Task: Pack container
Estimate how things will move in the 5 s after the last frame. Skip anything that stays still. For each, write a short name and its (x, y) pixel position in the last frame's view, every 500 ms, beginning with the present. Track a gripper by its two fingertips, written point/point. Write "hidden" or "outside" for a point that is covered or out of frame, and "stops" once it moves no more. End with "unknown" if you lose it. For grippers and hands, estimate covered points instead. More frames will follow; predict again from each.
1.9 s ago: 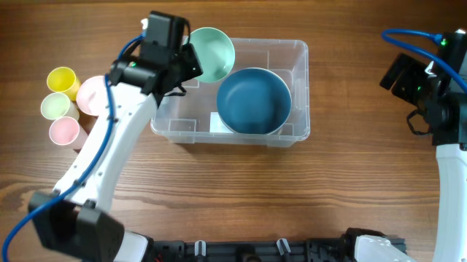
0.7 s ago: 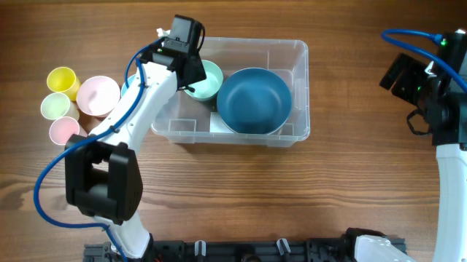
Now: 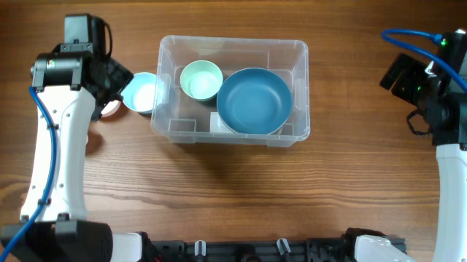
small light blue bowl: (142, 92) (142, 92) (142, 92) (136, 84) (127, 72) (118, 59) (165, 56) (195, 54) (198, 64) (199, 77) (198, 77)
robot's left gripper: (98, 106)/(120, 82) (127, 120)/(137, 100) (133, 122)/(141, 103) (140, 115)/(141, 112) (139, 110)/(140, 110) (113, 84)/(113, 84) (156, 68)/(156, 68) (171, 67)/(171, 67) (183, 72)/(185, 71) (180, 69)/(182, 69) (99, 84)/(107, 74)

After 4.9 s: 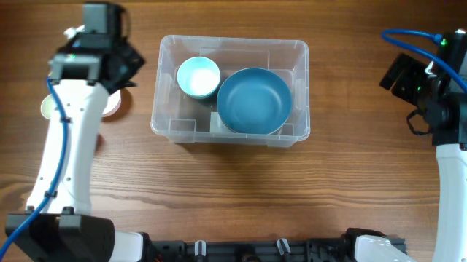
small pale pink bowl: (98, 96) (98, 96) (98, 96) (98, 96) (98, 96) (99, 96) (104, 95) (114, 84) (125, 60) (159, 38) (198, 44)
robot's left gripper: (128, 66)/(129, 65) (79, 116)/(87, 92) (96, 126)/(99, 107) (103, 124)/(103, 110) (107, 121)/(107, 107) (107, 118)/(107, 109) (107, 117)/(107, 114) (113, 115)/(113, 114) (104, 98)/(104, 98) (152, 53)/(152, 53) (184, 62)/(184, 62)

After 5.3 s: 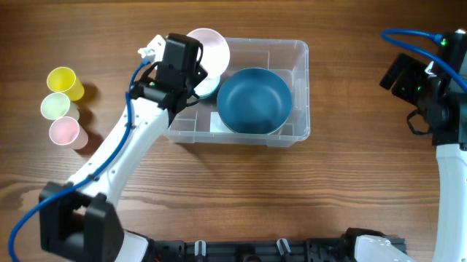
small pale pink bowl: (205, 53) (198, 76) stops
robot's left gripper: (188, 70)/(188, 70) (177, 81)/(190, 69) (146, 88)/(161, 72) (59, 130)/(80, 103) (47, 135)/(74, 109) (62, 137)/(85, 118) (64, 133)/(86, 115) (54, 146)/(71, 125) (66, 131)/(83, 114) (68, 127)/(86, 111) (83, 130)/(89, 125)

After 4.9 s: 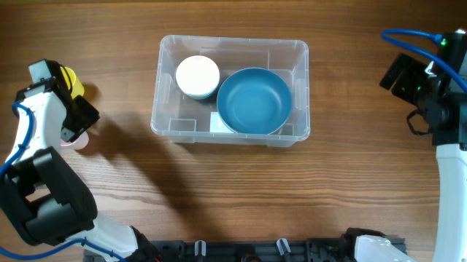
pink cup: (70, 133) (82, 119) (93, 107) hidden hidden (183, 111) stops
robot's left gripper: (80, 133)/(91, 123) (87, 126)/(87, 126) (108, 89)/(108, 89) (190, 87)/(190, 87) (208, 99)/(210, 100) (209, 101)/(210, 101) (200, 98)/(200, 98) (101, 85)/(117, 77) (57, 98)/(75, 84) (67, 109)/(86, 98) (61, 111)/(77, 101)

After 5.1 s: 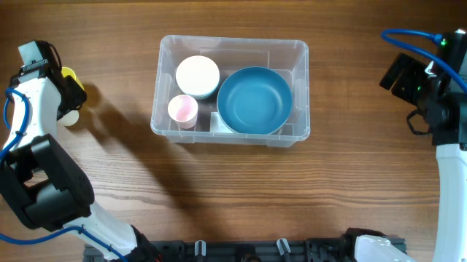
pale green cup: (60, 109) (60, 112) (60, 114) (69, 93) hidden hidden hidden (180, 106) stops
robot's left gripper: (61, 110)/(76, 101) (68, 112)/(80, 105) (75, 111)/(75, 111) (78, 96)/(78, 96) (158, 64)/(158, 64) (185, 89)/(185, 89) (197, 96)/(197, 96) (192, 99)/(194, 99) (187, 92)/(202, 90) (118, 78)/(132, 73) (55, 67)/(68, 59)

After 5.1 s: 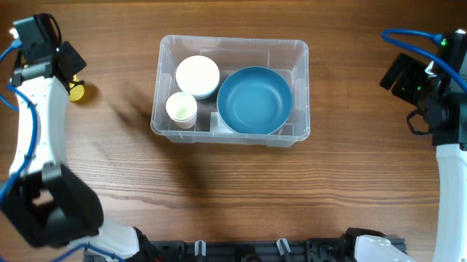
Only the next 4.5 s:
yellow cup: (66, 84) (66, 84) (65, 84) (64, 86) (63, 87) hidden hidden hidden hidden (182, 105)
robot's left gripper: (56, 68)/(69, 61) (70, 76)/(84, 69) (66, 84)/(79, 77) (71, 83)/(76, 81) (73, 81)/(73, 81) (81, 60)/(81, 60) (162, 81)/(162, 81) (189, 98)/(189, 98) (194, 99)/(197, 99) (189, 94)/(194, 94)

